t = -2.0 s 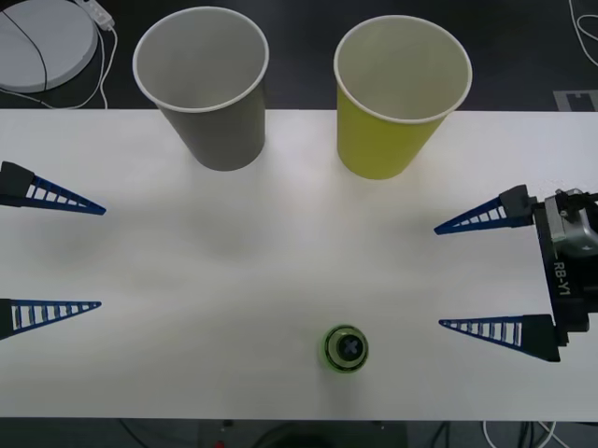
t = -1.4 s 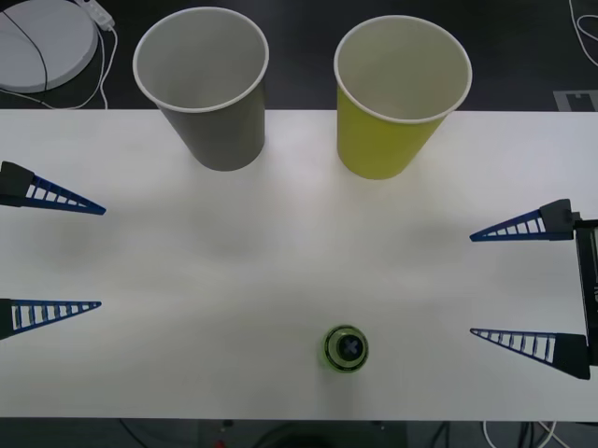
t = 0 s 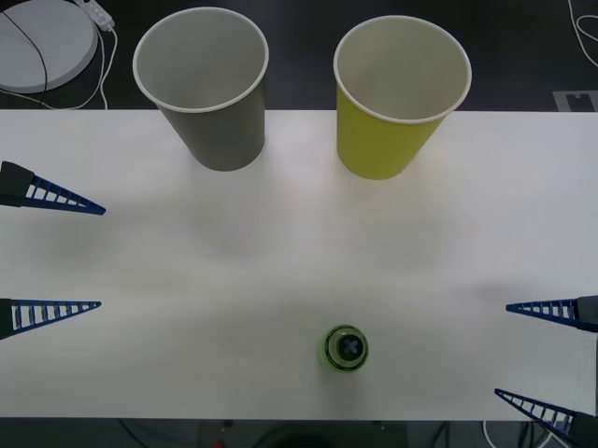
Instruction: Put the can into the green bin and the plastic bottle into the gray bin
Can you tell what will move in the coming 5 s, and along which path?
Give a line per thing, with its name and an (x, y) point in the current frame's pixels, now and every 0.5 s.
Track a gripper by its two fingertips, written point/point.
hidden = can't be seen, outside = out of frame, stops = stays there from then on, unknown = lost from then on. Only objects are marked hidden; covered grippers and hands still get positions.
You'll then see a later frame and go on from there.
robot's right gripper: (499, 390)/(509, 311) (486, 403)/(498, 327) (455, 407)/(471, 333) (435, 412)/(451, 337) (404, 401)/(424, 329) (377, 401)/(396, 329) (355, 394)/(375, 324) (337, 389)/(358, 318) (325, 379)/(348, 310) (316, 381)/(338, 311) (321, 361)/(331, 328)

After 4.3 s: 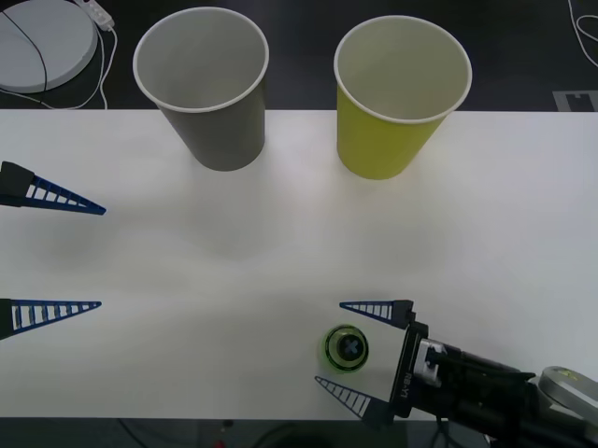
plastic bottle with green label: (346, 349) (346, 349) (349, 347) (354, 343) (361, 327) (363, 311) (366, 292) (368, 269) (365, 246) (357, 223) (337, 204)
robot's right gripper: (318, 379)/(340, 309) (318, 371)/(334, 320) (324, 351)/(329, 336) (329, 346)/(333, 331) (336, 329)/(343, 315) (337, 304)/(346, 292) (340, 279)/(350, 268) (345, 256)/(357, 246) (342, 232)/(354, 222) (334, 211)/(346, 201) (312, 190)/(325, 181)

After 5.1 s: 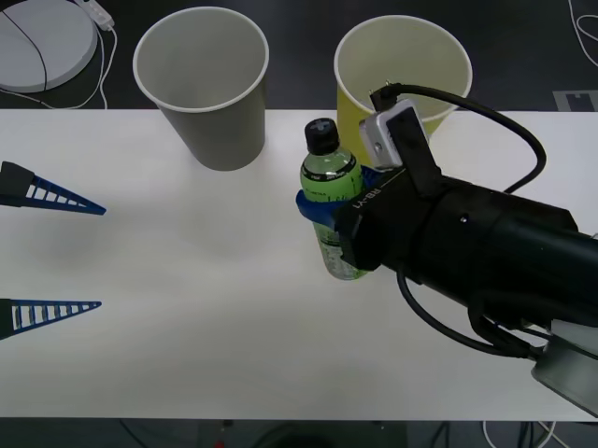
plastic bottle with green label: (335, 202) (321, 183) (294, 152) (276, 122) (257, 91) (237, 60) (217, 29) (196, 12) (189, 8) (187, 6) (189, 4)
robot's right gripper: (309, 188)/(323, 179) (296, 169)/(310, 161) (266, 139)/(282, 131) (246, 107)/(262, 100) (228, 67)/(245, 62) (212, 44)/(229, 40) (191, 7)/(209, 5) outside outside outside outside

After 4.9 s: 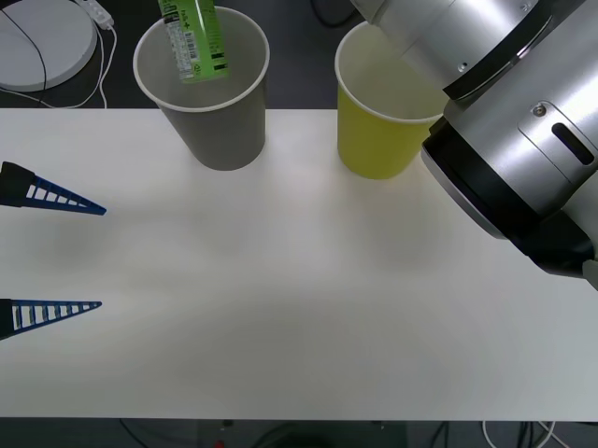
plastic bottle with green label: (189, 4) (191, 8) (195, 91) (220, 94) (225, 95) stops
robot's right gripper: outside outside outside outside outside outside (159, 40)/(240, 13) (201, 104)/(272, 62) (238, 161)/(299, 112) (290, 202)/(334, 141) (336, 240)/(366, 171)

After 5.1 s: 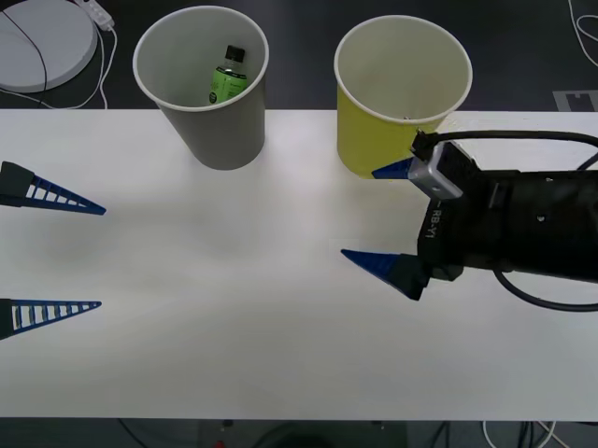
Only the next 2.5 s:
robot's right gripper: (346, 251)/(373, 179) (376, 284)/(388, 204) (398, 292)/(402, 209) (426, 298)/(430, 217) (442, 310)/(443, 227) (447, 312)/(448, 229)

